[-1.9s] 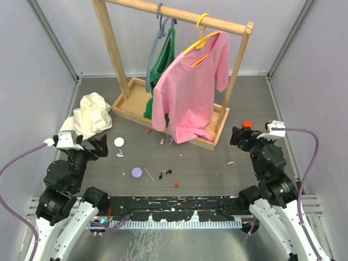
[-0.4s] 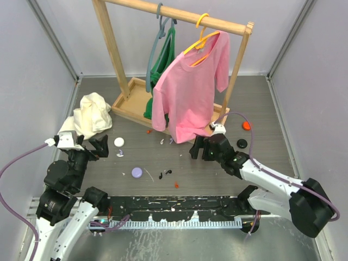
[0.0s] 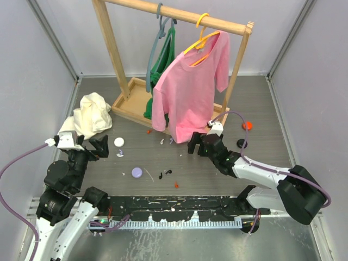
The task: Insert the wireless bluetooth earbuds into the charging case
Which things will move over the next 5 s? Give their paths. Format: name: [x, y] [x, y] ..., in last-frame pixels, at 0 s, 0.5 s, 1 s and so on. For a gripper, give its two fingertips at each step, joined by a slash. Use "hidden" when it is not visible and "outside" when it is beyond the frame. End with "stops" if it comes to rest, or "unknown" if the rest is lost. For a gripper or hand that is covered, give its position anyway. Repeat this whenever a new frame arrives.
wooden clothes rack: [172, 76] [171, 73] [168, 68] [164, 62] [162, 59] stops
pink shirt on yellow hanger: [190, 89] [190, 84] [191, 76] [190, 66] [188, 60] [188, 63] stops
green top on blue hanger: [161, 76] [161, 75] [160, 74] [159, 72] [158, 68] stops
robot's left gripper: [84, 135]/[107, 134] [85, 135]/[107, 134] [85, 135]/[107, 134] [85, 135]/[107, 134] [86, 135]/[108, 134] [93, 134]/[115, 133] [111, 145]/[130, 142] [123, 166]/[140, 161] [127, 170]/[145, 169] [132, 170]/[146, 169] [134, 170]/[143, 170]
robot's right gripper: [190, 144]/[207, 145] [190, 139]/[207, 140] [186, 131]/[203, 132] [183, 119]/[200, 121] [182, 112]/[198, 114] [189, 118]/[206, 121] [195, 137]/[211, 138] [192, 145]/[208, 143] stops

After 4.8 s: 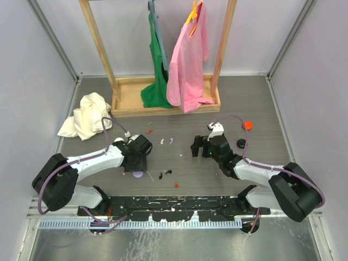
purple charging case: [138, 173] [143, 168] [154, 154] [156, 149] [158, 145] [161, 142] [165, 140] [168, 138] [172, 140] [175, 145] [176, 148]
robot's left gripper: [134, 171]/[143, 170] [139, 165]/[148, 164] [150, 153]/[157, 148] [153, 151]/[157, 142] [156, 146]/[158, 137] [157, 145]/[159, 136] [159, 146]/[163, 134] [147, 140]/[159, 137] [155, 139]/[166, 151] [170, 141]/[175, 157] [174, 143]/[175, 154]
robot's right gripper: [192, 147]/[208, 144] [186, 147]/[201, 143] [175, 147]/[188, 139] [165, 149]/[176, 141] [158, 146]/[164, 141] [160, 143]/[163, 141] [162, 141]/[164, 139] [171, 136]/[173, 134] [173, 140]/[175, 137] [177, 147]/[178, 143] [177, 149]/[178, 145]

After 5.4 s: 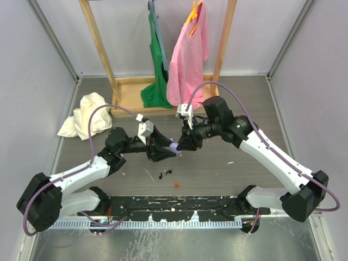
purple charging case: [175, 148] [175, 148] [173, 147] [173, 148] [172, 148] [171, 148] [170, 148] [163, 146] [155, 144] [150, 142] [148, 141]
robot's left gripper: [175, 145]/[176, 153] [175, 146]/[176, 152] [175, 146]/[175, 153] [174, 148]/[174, 152] [173, 149]/[173, 153] [172, 148]/[172, 152] [169, 150]/[170, 154] [165, 149]/[166, 153] [155, 145]/[157, 149] [149, 144]/[152, 147] [147, 143]/[150, 146]
robot's right gripper: [177, 149]/[178, 145] [177, 149]/[177, 145] [176, 147]/[177, 143] [175, 148]/[176, 144] [173, 149]/[175, 139] [173, 149]/[175, 138] [172, 143]/[176, 133] [173, 143]/[179, 132] [174, 138]/[185, 129] [172, 134]/[181, 129] [168, 139]/[174, 135]

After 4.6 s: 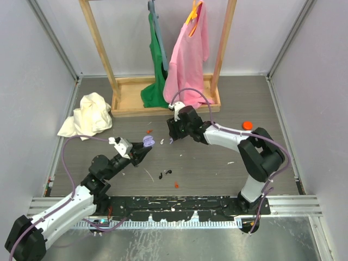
purple charging case: [148, 141] [147, 141] [147, 141] [149, 142] [152, 144] [154, 140] [156, 140] stops
purple earbud: [171, 140] hidden hidden hidden hidden hidden [164, 138] [162, 138] [160, 139] stops
robot's left gripper: [148, 143]/[151, 146] [147, 143]/[150, 146] [147, 143]/[150, 146] [148, 145]/[151, 148] [151, 146]/[154, 149] [154, 141]/[156, 145] [156, 142]/[158, 145] stops
robot's right gripper: [170, 135]/[179, 130] [169, 140]/[174, 137] [172, 140]/[174, 138] [181, 145]/[183, 143] [180, 137]/[182, 135] [174, 133]/[177, 130] [164, 137]/[166, 133] [160, 140]/[162, 136] [159, 141]/[161, 137] stops

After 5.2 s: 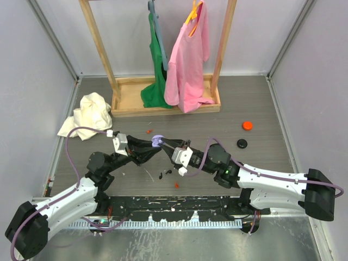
purple earbud: [160, 141] [159, 141] [159, 140] [158, 141] [158, 142] [160, 144] [162, 146] [163, 147] stops
robot's left gripper: [158, 142]/[160, 146] [158, 141]/[159, 145] [157, 140]/[159, 143] [156, 140]/[158, 144] [156, 142]/[158, 146] [158, 144]/[160, 149] [160, 147]/[161, 151] [161, 147]/[162, 151] [161, 147]/[162, 152] stops
robot's right gripper: [159, 143]/[160, 139] [157, 149]/[160, 140] [157, 151]/[165, 133] [158, 144]/[169, 128] [164, 138]/[178, 123] [173, 140]/[182, 124] [169, 152]/[172, 137] [165, 154]/[165, 145] [164, 153]/[164, 145] [165, 152]/[164, 147] [166, 153]/[166, 148]

